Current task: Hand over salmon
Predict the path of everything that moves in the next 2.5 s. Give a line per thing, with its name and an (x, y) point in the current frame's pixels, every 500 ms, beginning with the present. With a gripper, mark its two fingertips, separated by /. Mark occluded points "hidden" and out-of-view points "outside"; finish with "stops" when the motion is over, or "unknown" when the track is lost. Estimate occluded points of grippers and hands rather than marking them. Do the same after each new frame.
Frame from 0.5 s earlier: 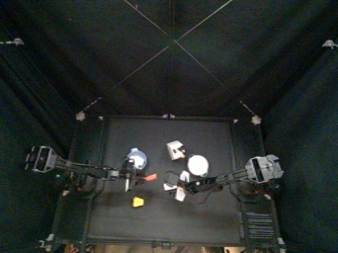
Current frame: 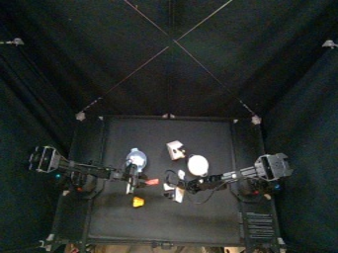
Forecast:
salmon slice toy: (152, 182) (157, 187) stops
robot's left gripper: (150, 176)/(149, 184) (156, 184)/(153, 192) (158, 184)/(156, 193) stops

